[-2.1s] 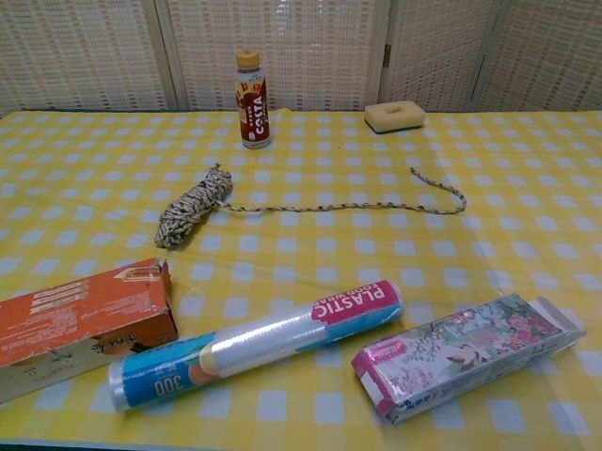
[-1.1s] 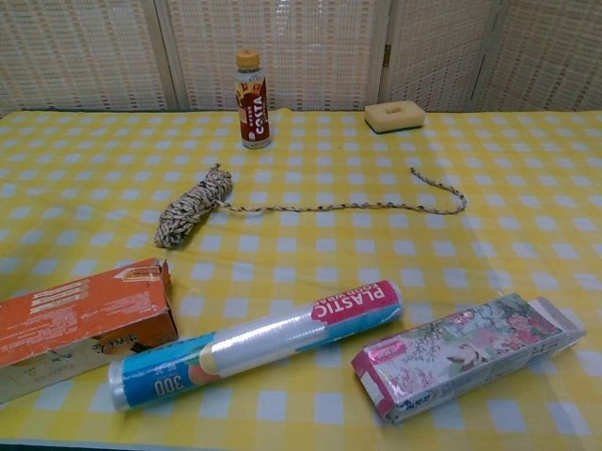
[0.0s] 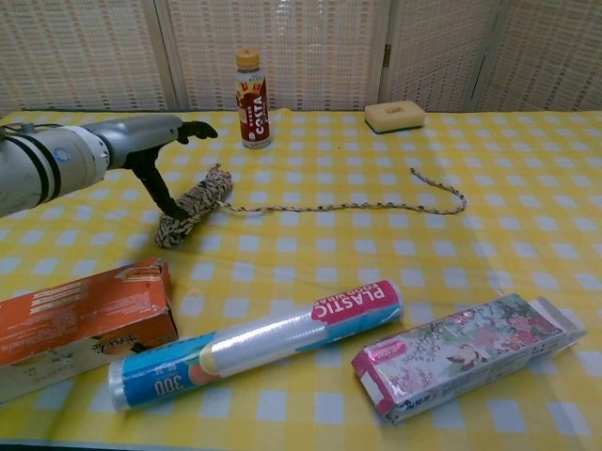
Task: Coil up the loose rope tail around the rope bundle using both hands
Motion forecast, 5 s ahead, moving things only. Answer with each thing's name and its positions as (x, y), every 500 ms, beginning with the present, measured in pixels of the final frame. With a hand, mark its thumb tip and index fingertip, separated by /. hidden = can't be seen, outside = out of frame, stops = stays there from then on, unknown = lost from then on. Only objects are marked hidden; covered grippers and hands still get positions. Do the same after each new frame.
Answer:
braided rope bundle: (196, 206) (194, 202) (190, 196) (188, 195) (190, 196) (193, 192) (187, 183) (176, 186) (173, 187) stops
left robot hand: (187, 216)/(216, 134) (188, 229)/(206, 156) (164, 221)/(176, 165) (163, 218)/(173, 181) (174, 212)/(180, 186) (182, 208)/(184, 180) (175, 198)/(180, 171) (162, 203)/(170, 175) (159, 204)/(167, 175) (158, 205)/(166, 176) (157, 206)/(163, 178)
right robot hand: outside outside outside outside outside outside outside (505, 194)/(486, 175) (449, 207)/(434, 192) (426, 211)/(415, 199) (419, 214)/(413, 205)

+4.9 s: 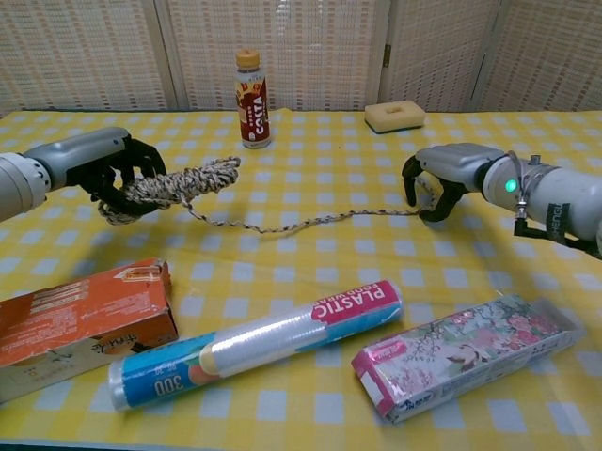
braided rope bundle: (170, 190) (169, 191) (174, 178) (209, 161) (282, 177) (299, 204) (273, 166) (255, 110) (240, 57) (258, 52) (313, 95)
left robot hand: (157, 206)/(164, 178) (155, 207)/(162, 179) (162, 196)/(167, 167) (193, 184)/(199, 152) (254, 199)/(267, 164) (279, 222)/(290, 186) (266, 183)/(256, 154) (256, 124)/(239, 109) (245, 61)/(228, 56) (259, 57)/(242, 45) (295, 122)/(284, 85)
right robot hand: (420, 214)/(412, 205) (418, 213)/(415, 206) (421, 205)/(421, 199) (408, 190)/(410, 184) (359, 130)/(355, 120) (316, 68)/(319, 59) (348, 74)/(352, 64) (367, 111)/(372, 102) (378, 150)/(384, 142) (379, 154)/(385, 146) (361, 120)/(367, 114)

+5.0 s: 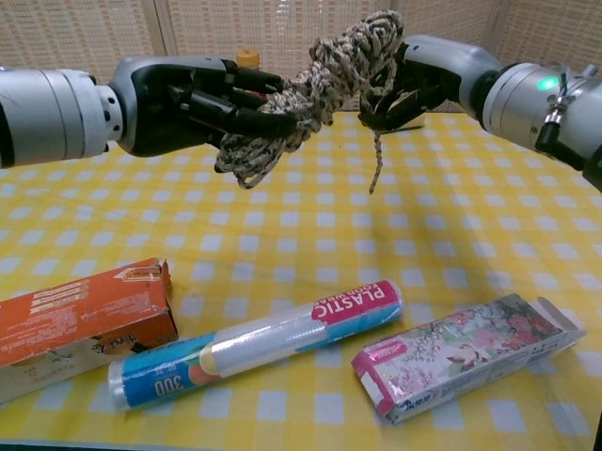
braided rope bundle: (313, 97) (307, 71) (334, 94) (323, 129) (316, 152) (322, 155) (321, 168) (293, 183) (261, 152) (244, 91) (230, 53)
left robot hand: (295, 124)/(284, 86) (297, 89)/(282, 64) (313, 124)/(307, 86) (297, 157)/(301, 116) (288, 178)/(298, 136) (293, 181)/(305, 139) (293, 192)/(307, 151) (274, 199)/(282, 165) (251, 168)/(245, 137) (239, 111)/(224, 82) (228, 71)/(209, 43)
right robot hand: (361, 116)/(368, 111) (357, 163)/(361, 158) (347, 164)/(353, 161) (348, 132)/(347, 127) (349, 113)/(344, 107) (349, 113)/(346, 107) (329, 105)/(331, 98) (301, 87)/(306, 80) (305, 90)/(312, 83) (324, 119)/(331, 109) (384, 122)/(383, 109)

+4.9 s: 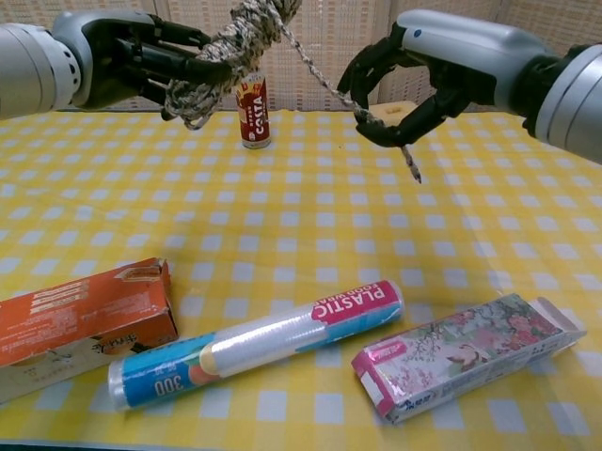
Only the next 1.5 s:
braided rope bundle: (233, 54) (218, 52) (204, 51) (198, 53)
left robot hand: (231, 71)/(213, 43) (214, 71)/(197, 41) (199, 71)/(183, 40) (193, 72)/(178, 40)
right robot hand: (357, 127)/(360, 115) (490, 104)/(473, 86) (596, 86)/(563, 63) outside

